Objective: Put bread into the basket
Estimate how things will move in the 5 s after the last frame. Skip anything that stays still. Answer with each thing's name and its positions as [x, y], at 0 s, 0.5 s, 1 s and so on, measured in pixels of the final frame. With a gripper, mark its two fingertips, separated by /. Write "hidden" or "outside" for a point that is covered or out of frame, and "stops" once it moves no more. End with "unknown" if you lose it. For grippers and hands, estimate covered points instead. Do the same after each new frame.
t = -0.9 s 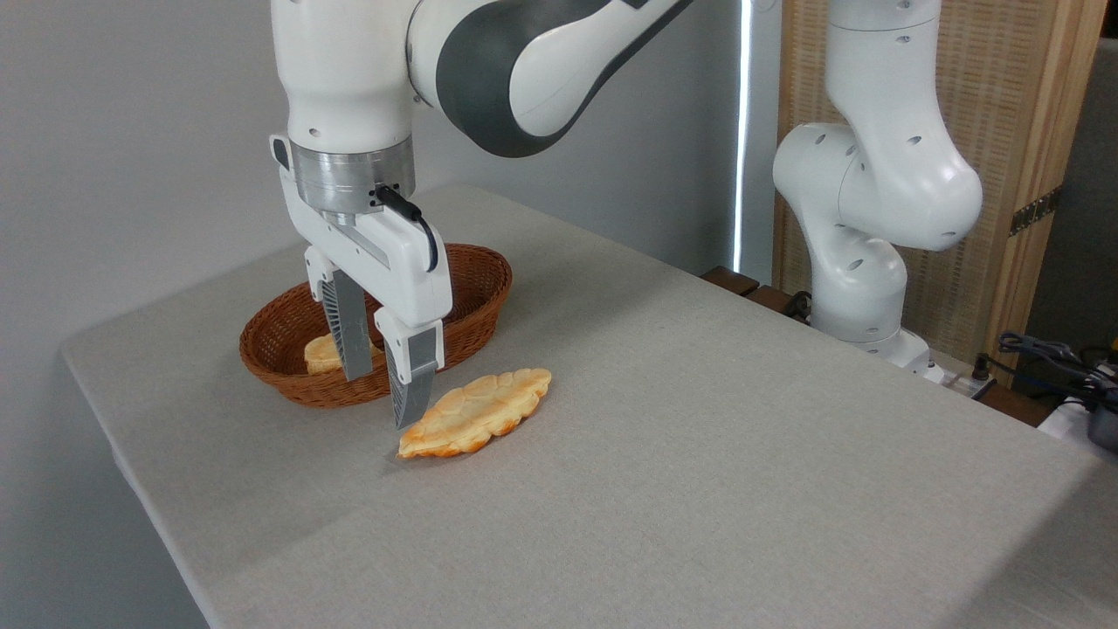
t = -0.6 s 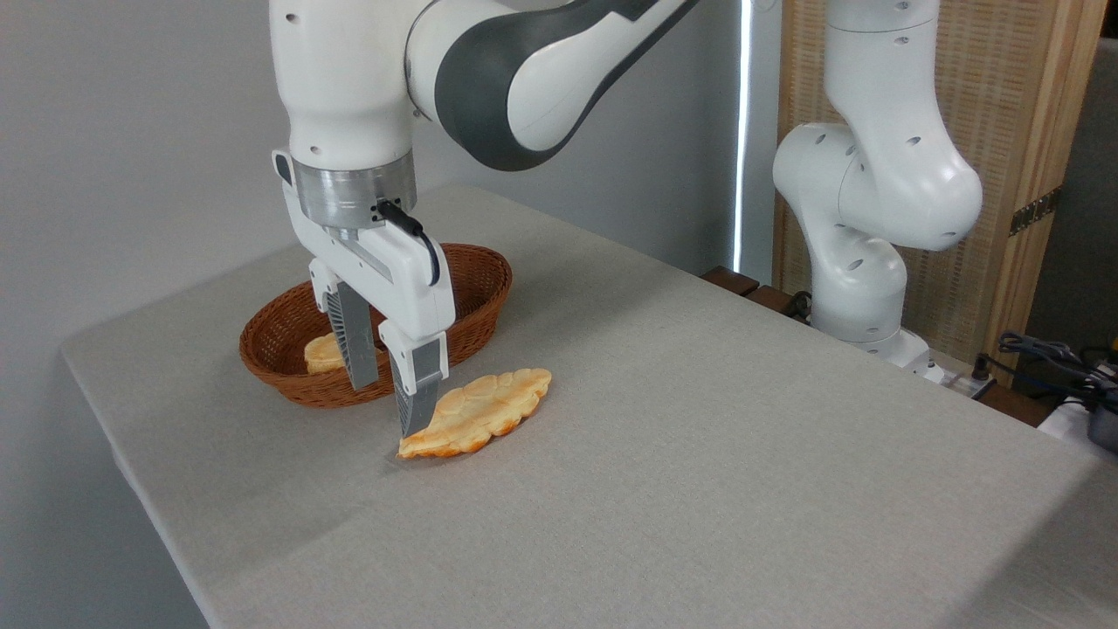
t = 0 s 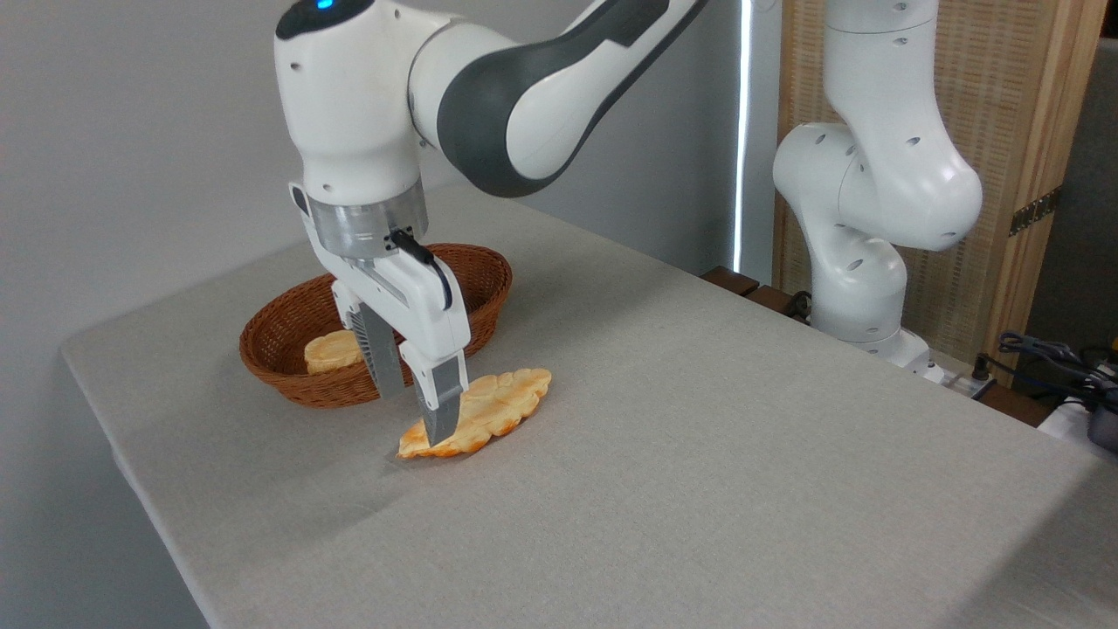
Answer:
long golden bread pastry: [475, 412] [475, 412] [475, 412] [475, 412] [475, 412] [475, 412] [465, 403] [455, 394] [440, 379] [419, 357] [397, 335]
white gripper with gray fingers: [438, 444]/[390, 397] [449, 442]/[405, 397] [451, 446]/[407, 400] [461, 449]/[419, 405] [470, 454]/[428, 411] [470, 458]/[431, 416] [457, 440]/[421, 402] [444, 423]/[411, 388] [429, 397]/[396, 364] [410, 360]/[372, 326] [392, 322]/[349, 287]

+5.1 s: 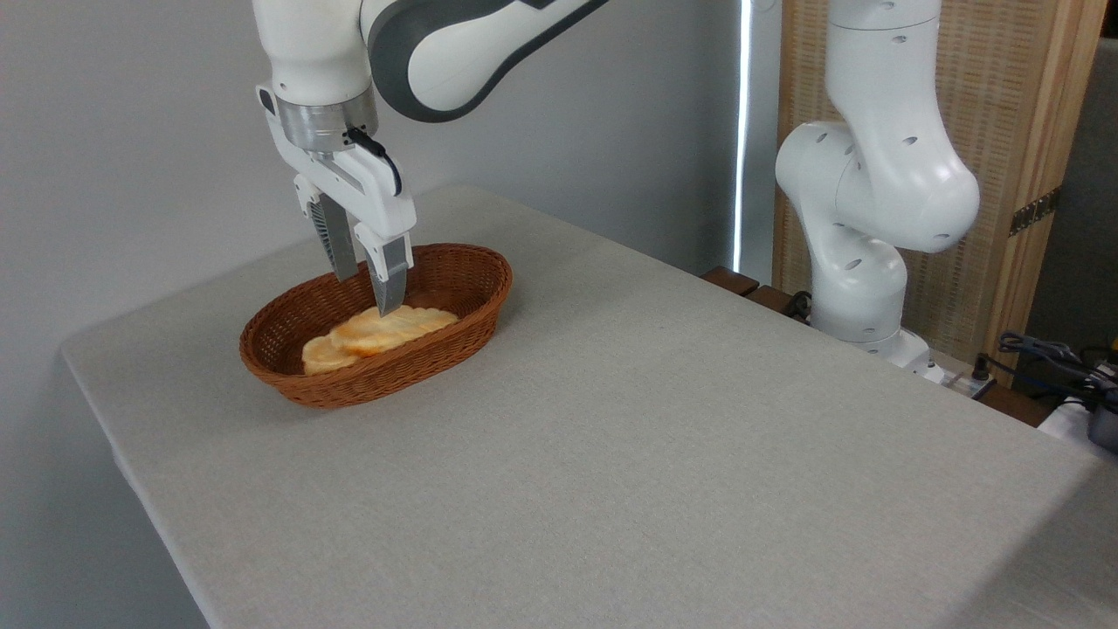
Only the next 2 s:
white gripper with gray fingers: [388, 314]/[344, 280] [380, 349]/[334, 311] [377, 381]/[331, 339] [394, 396]/[353, 352] [411, 393]/[369, 346]

